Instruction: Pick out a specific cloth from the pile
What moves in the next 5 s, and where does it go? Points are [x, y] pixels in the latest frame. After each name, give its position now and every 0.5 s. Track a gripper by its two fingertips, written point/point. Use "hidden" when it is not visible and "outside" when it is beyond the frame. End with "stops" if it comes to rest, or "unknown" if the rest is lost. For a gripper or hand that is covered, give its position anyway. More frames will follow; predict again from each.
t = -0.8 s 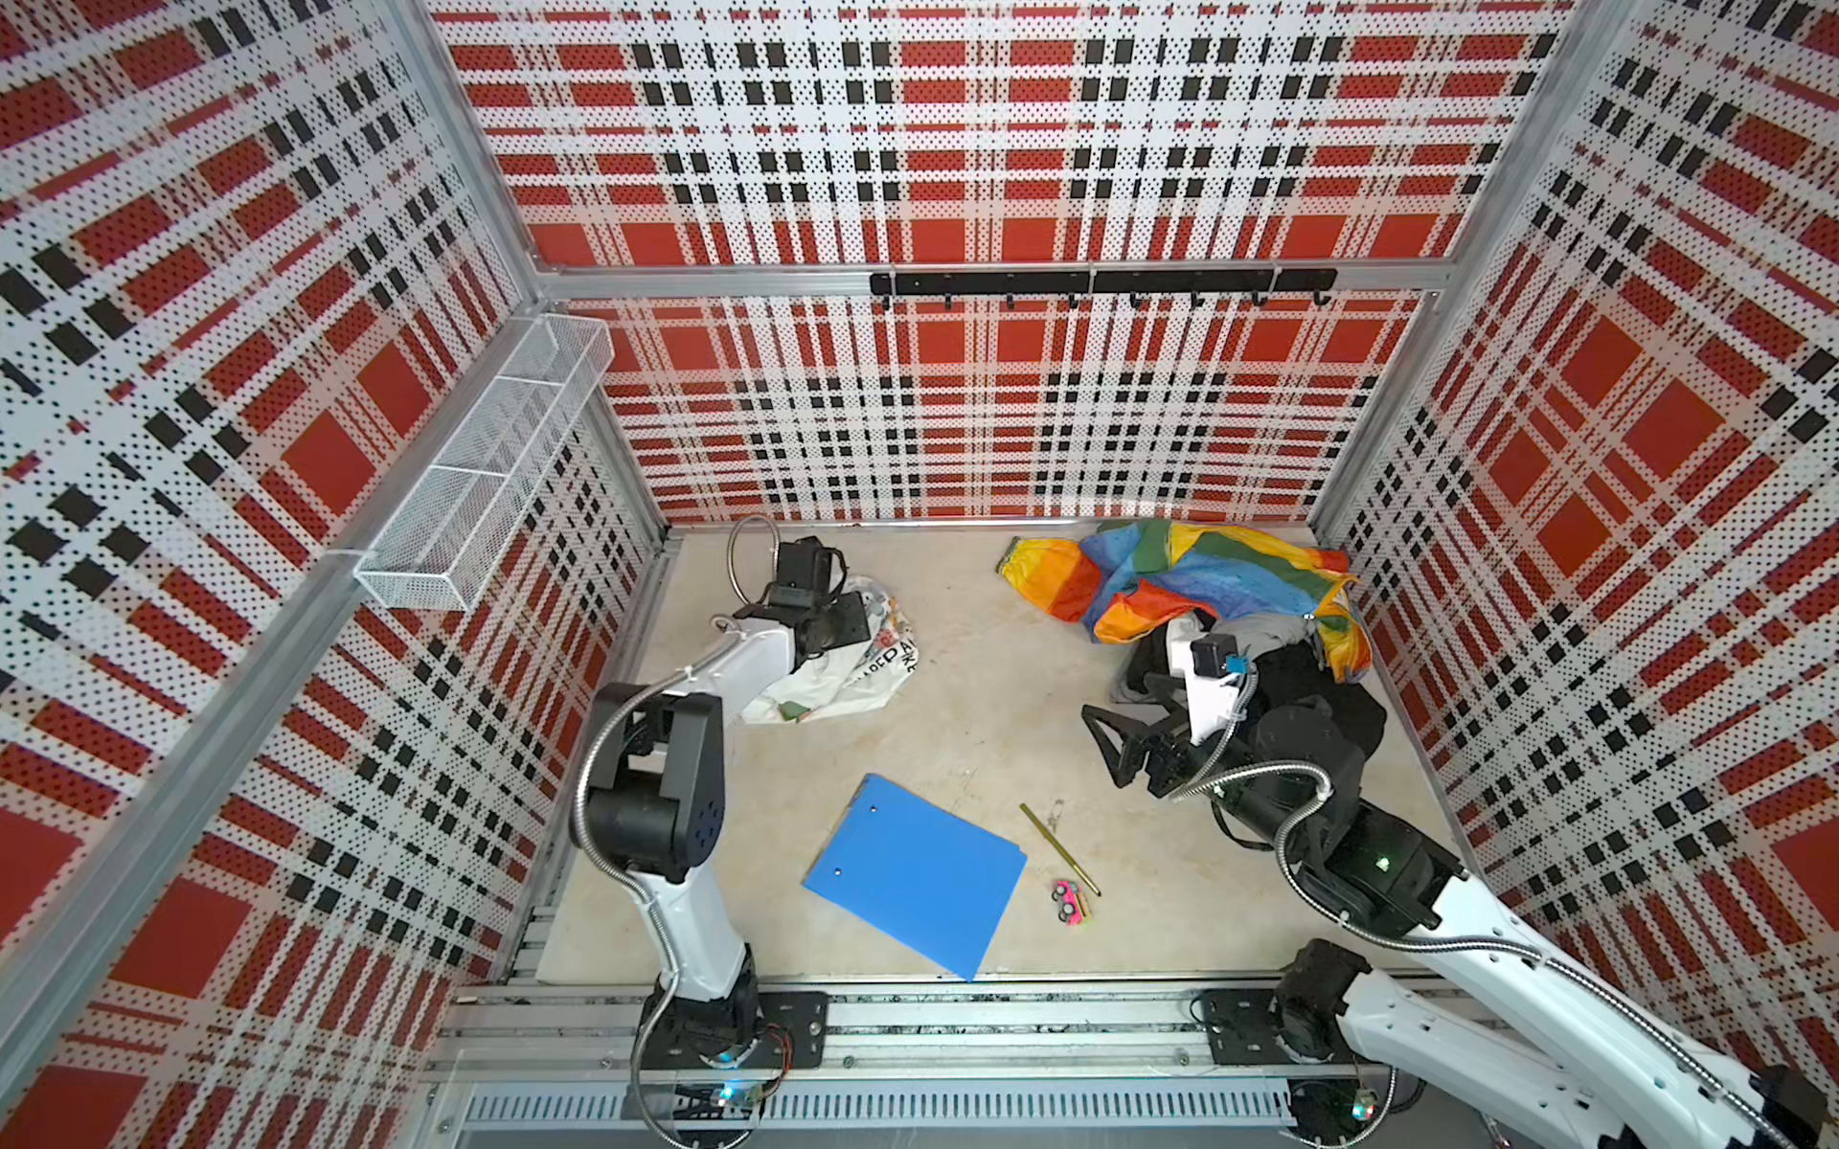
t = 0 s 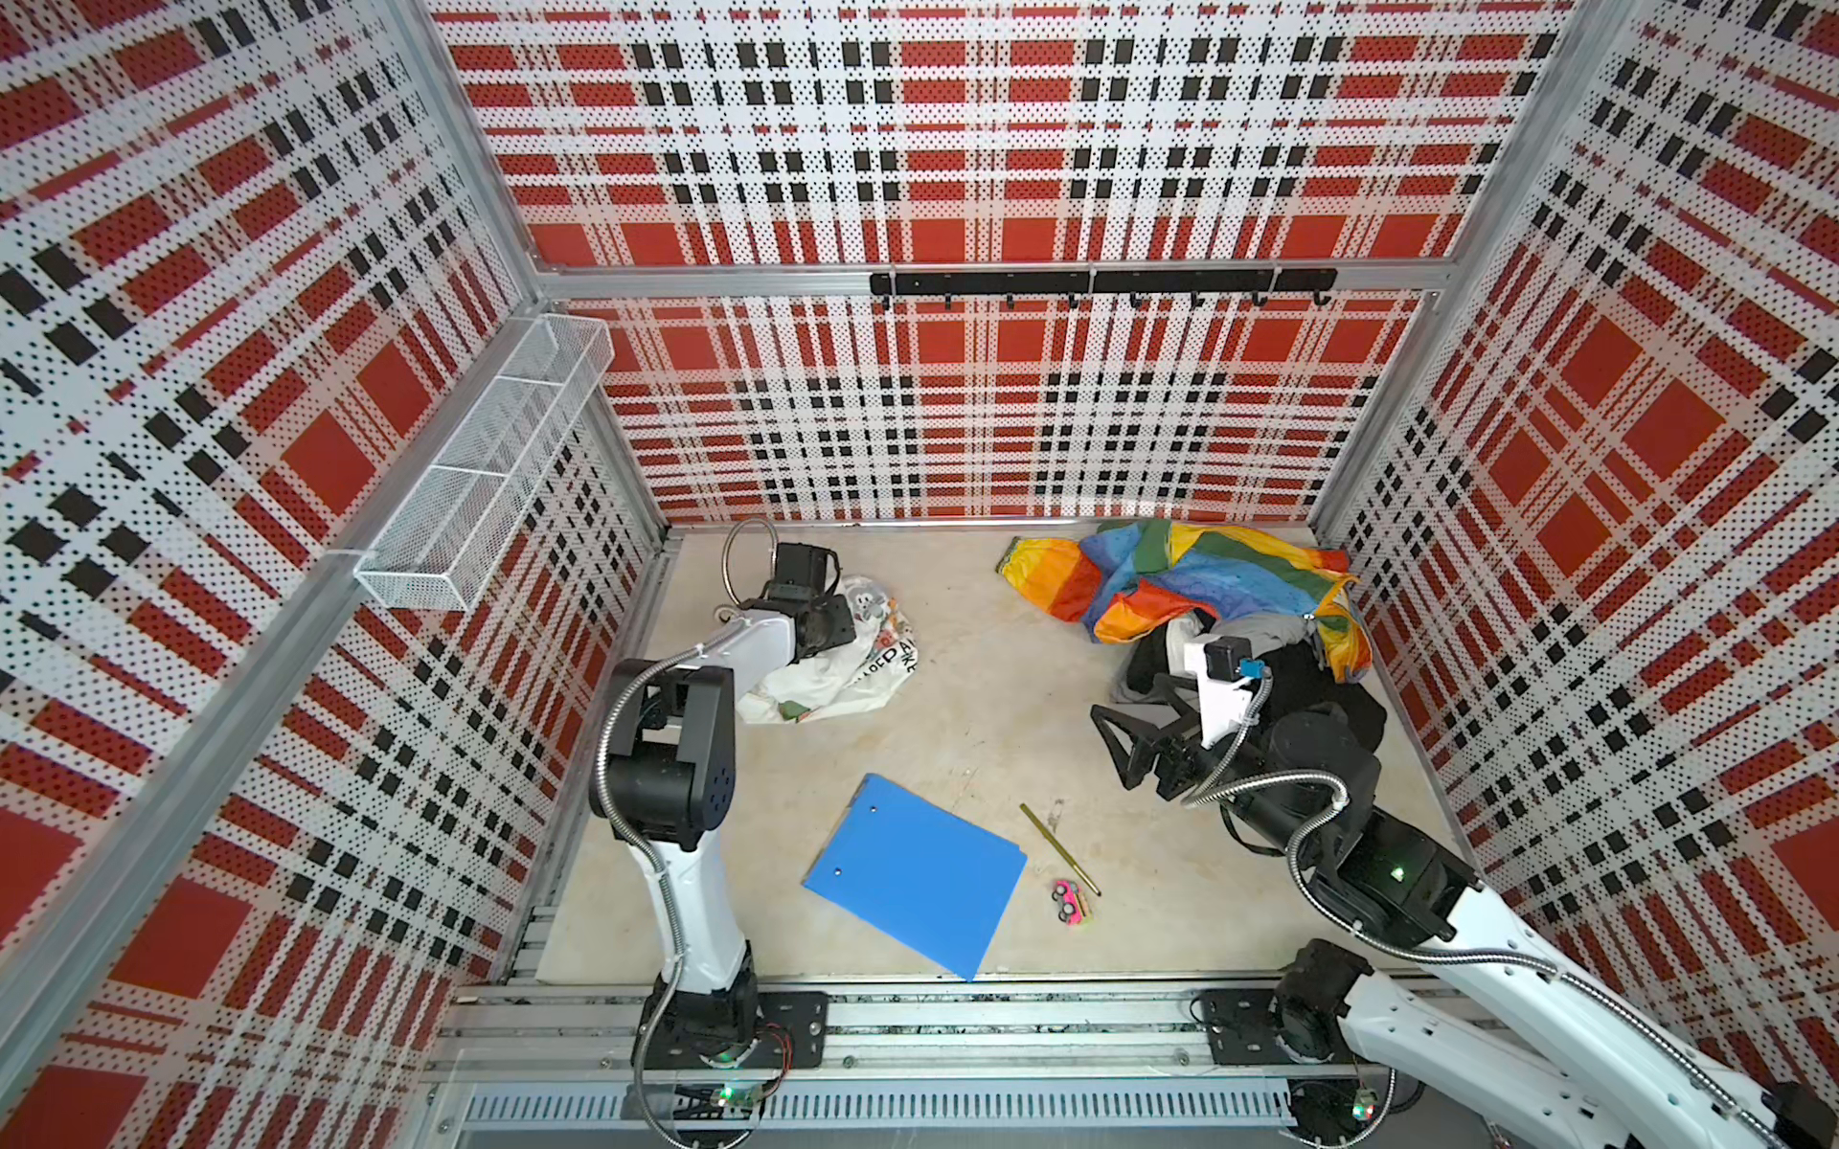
robot's left gripper: [819, 631]/[842, 624] [816, 636]/[855, 624] [785, 684]/[849, 667] [798, 697]/[858, 679] [788, 679]/[847, 659] [778, 655]/[845, 637] [745, 715]/[816, 700] [744, 682]/[814, 678] [727, 682]/[797, 676] [733, 671]/[801, 667] [748, 667]/[814, 670]
robot's right gripper: [1094, 708]/[1155, 678] [1091, 709]/[1152, 680] [1090, 710]/[1151, 681] [1092, 712]/[1154, 683] [1101, 711]/[1165, 684] [1125, 699]/[1199, 684] [1181, 702]/[1260, 709] [1204, 696]/[1285, 712] [1221, 695]/[1304, 710] [1253, 690]/[1329, 712] [1242, 676]/[1315, 692]

